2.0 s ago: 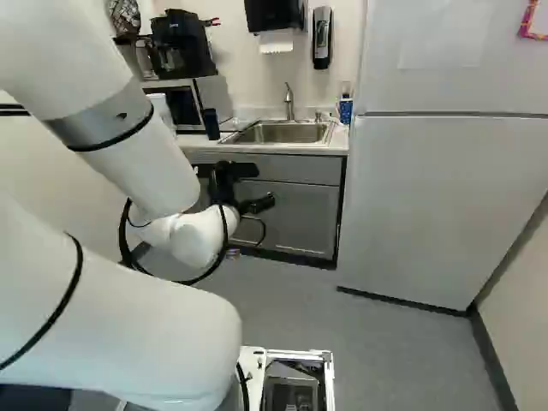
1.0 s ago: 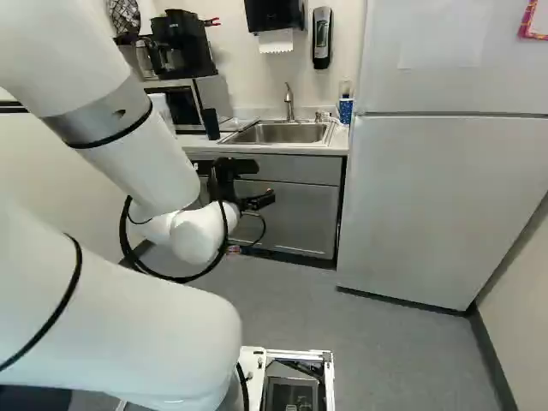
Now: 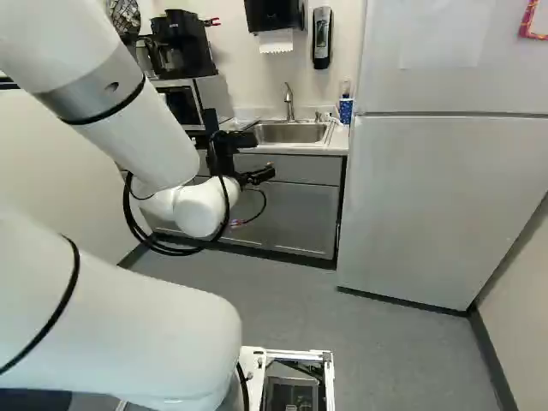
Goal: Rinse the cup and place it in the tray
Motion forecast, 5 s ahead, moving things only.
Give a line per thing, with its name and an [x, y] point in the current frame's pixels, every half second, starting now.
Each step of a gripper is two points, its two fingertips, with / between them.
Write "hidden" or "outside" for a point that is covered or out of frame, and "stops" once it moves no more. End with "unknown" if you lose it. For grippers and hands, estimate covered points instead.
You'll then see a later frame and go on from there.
black robot gripper: [226, 163]/[270, 165] [226, 151]/[271, 153] [226, 139]/[271, 142] [226, 132]/[271, 134] [227, 125]/[271, 127] [227, 117]/[271, 119] [227, 111]/[271, 112] [227, 104]/[271, 106] [227, 95]/[271, 97] [227, 85]/[271, 86] [227, 82]/[271, 83]

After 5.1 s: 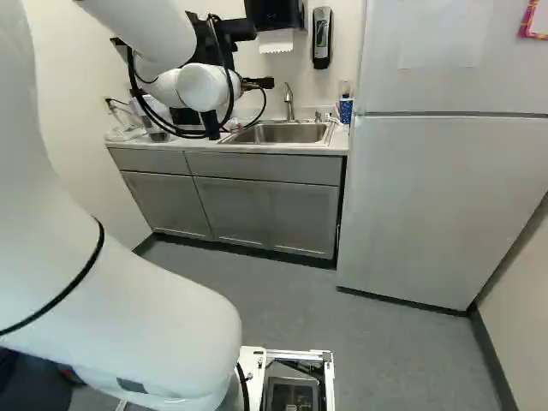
metal faucet handle: [289, 88] [288, 88] [287, 88] [285, 89] [282, 89] [283, 90] [285, 90] [288, 91] [299, 91] [310, 93] [320, 95]

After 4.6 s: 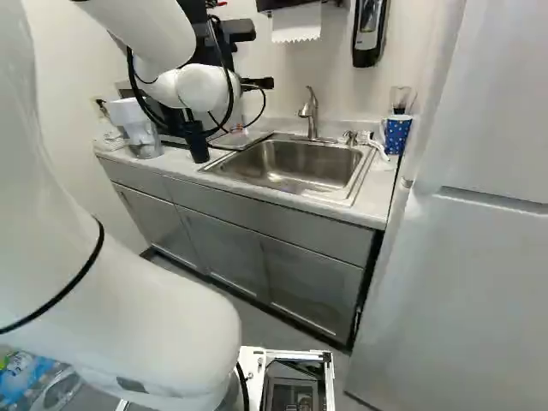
metal faucet handle: [312, 93] [322, 95] stops
black robot gripper: [227, 82]/[271, 83] [227, 82]/[271, 83] [227, 82]/[271, 83] [227, 82]/[271, 83] [231, 82]/[275, 83] [240, 81]/[282, 82] [251, 81]/[292, 82] [262, 83]/[301, 85] [271, 86]/[309, 88] [280, 89]/[316, 90] [285, 90]/[319, 92]

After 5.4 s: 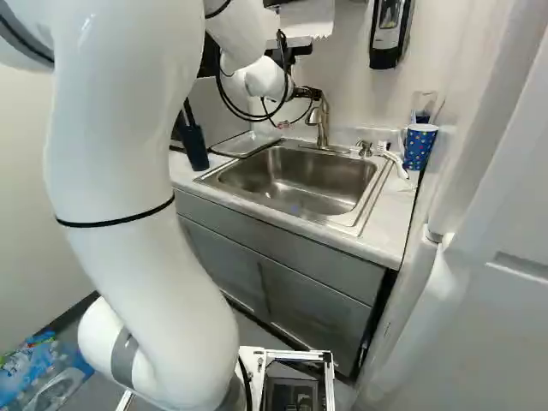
black robot gripper: [287, 92]/[319, 94] [289, 91]/[321, 93] [290, 88]/[321, 89] [291, 85]/[322, 87] [292, 85]/[323, 87] [293, 85]/[324, 86] [288, 80]/[321, 82] [284, 80]/[319, 83] [285, 84]/[320, 87] [287, 88]/[325, 91] [290, 92]/[329, 96]

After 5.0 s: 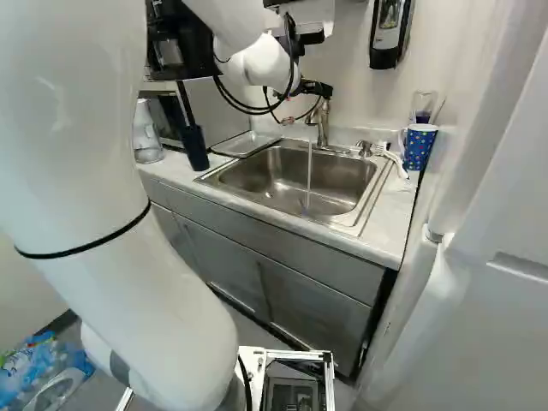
black robot gripper: [290, 92]/[329, 96] [289, 105]/[330, 107] [289, 115]/[331, 117] [287, 126]/[330, 129] [285, 136]/[330, 141] [282, 140]/[328, 146] [280, 140]/[326, 146] [269, 140]/[315, 145] [254, 135]/[300, 140] [240, 125]/[285, 130] [225, 115]/[270, 117]

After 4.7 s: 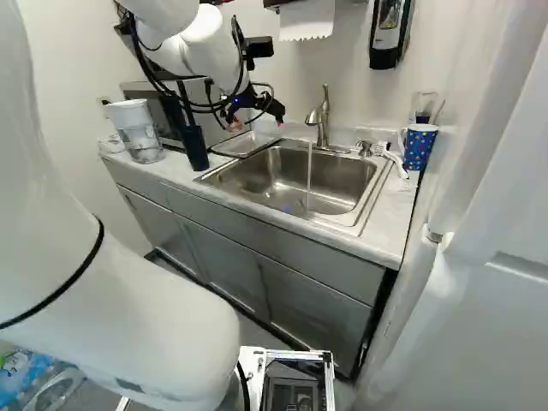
black robot gripper: [235, 122]/[279, 125] [218, 110]/[264, 112] [205, 105]/[250, 107] [193, 106]/[237, 107] [178, 107]/[223, 108] [164, 111]/[212, 109] [164, 118]/[210, 116] [165, 125]/[211, 121] [167, 129]/[212, 124] [170, 132]/[213, 127] [171, 135]/[214, 131]

